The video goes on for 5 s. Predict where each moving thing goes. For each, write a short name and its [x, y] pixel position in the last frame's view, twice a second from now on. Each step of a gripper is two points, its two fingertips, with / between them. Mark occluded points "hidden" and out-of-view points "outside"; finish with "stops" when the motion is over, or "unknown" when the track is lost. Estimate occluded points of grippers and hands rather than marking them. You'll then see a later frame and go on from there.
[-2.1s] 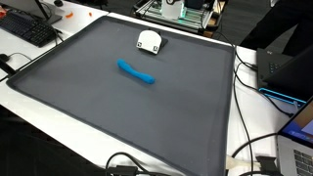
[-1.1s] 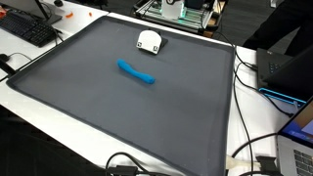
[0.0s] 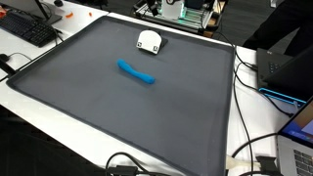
white dough scraper: [149, 42] [149, 42] [149, 42] [149, 42] [149, 42] [149, 42] [149, 42] [148, 42] [146, 40] [143, 35] [143, 29]
gripper: [151, 10]/[156, 15] [158, 15]/[159, 23] [160, 22]/[159, 32] [158, 30]/[155, 39] [155, 33]/[151, 42] [154, 34]/[150, 43] [155, 36]/[151, 43] [153, 40]/[152, 43] [151, 41]/[151, 41] [149, 34]/[149, 35] [149, 20]/[149, 20]

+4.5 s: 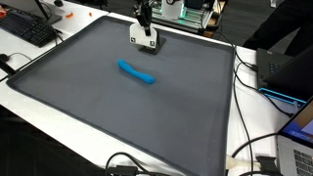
white dough scraper: [143, 36] [142, 28] [144, 36] [146, 47] [147, 61] [145, 70] [144, 74] [144, 75] stops
gripper: [149, 35]/[149, 36] [149, 21]/[149, 21] [151, 25]/[152, 26] [152, 42]/[153, 42] [151, 53]/[152, 53] [148, 61]/[149, 61] [147, 64]/[148, 65] [147, 67]/[148, 67] stops

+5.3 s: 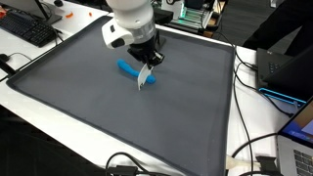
white dough scraper: [145, 76] [147, 72] [144, 65] [139, 59] [138, 62] [137, 67] [137, 70] [137, 71] [137, 73] [137, 72] [140, 70]
gripper: [148, 67]/[149, 68] [151, 64]/[152, 64] [149, 55]/[150, 56] [143, 50]/[144, 51] [142, 54]/[142, 54] [141, 59]/[142, 59] [140, 62]/[141, 63] [140, 64]/[141, 65] [141, 65]/[141, 65] [141, 65]/[142, 65] [143, 63]/[144, 63]

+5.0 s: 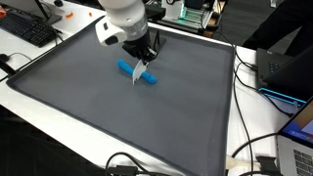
white dough scraper: [140, 70] [139, 67] [133, 60] [132, 62] [132, 63] [130, 67] [130, 68] [131, 69] [131, 69] [132, 69] [133, 67]
gripper: [143, 63]/[144, 63] [143, 58]/[144, 58] [136, 52]/[137, 53] [135, 53]/[136, 53] [135, 55]/[136, 55] [133, 59]/[134, 59] [133, 60]/[134, 60] [134, 62]/[135, 62] [135, 62]/[136, 62] [135, 61]/[136, 62] [137, 59]/[138, 60]

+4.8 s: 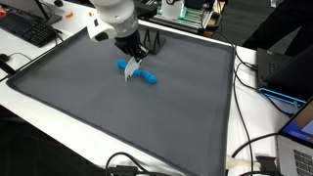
white dough scraper: [133, 68] [135, 65] [137, 60] [136, 54] [131, 51] [126, 55] [122, 61] [121, 63] [122, 64] [122, 65] [125, 63]
gripper: [136, 60]/[137, 61] [139, 57]/[139, 57] [140, 52]/[141, 52] [139, 45]/[139, 45] [134, 43]/[135, 44] [129, 47]/[130, 48] [125, 54]/[126, 54] [124, 55]/[125, 55] [125, 56]/[126, 57] [126, 57]/[126, 58] [127, 58]/[128, 58]

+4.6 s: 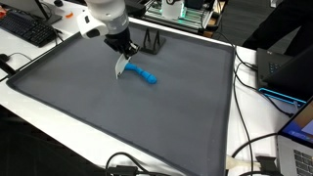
white dough scraper: [122, 65] [125, 62] [129, 59] [132, 54] [135, 40] [142, 31] [145, 31] [148, 35] [147, 38] stops
gripper: [126, 57]/[127, 58] [128, 57]/[128, 58] [131, 55]/[132, 55] [135, 48]/[136, 48] [140, 33]/[141, 33] [148, 26]/[148, 27] [151, 29]/[151, 29] [154, 34]/[154, 34] [152, 37]/[152, 37] stops

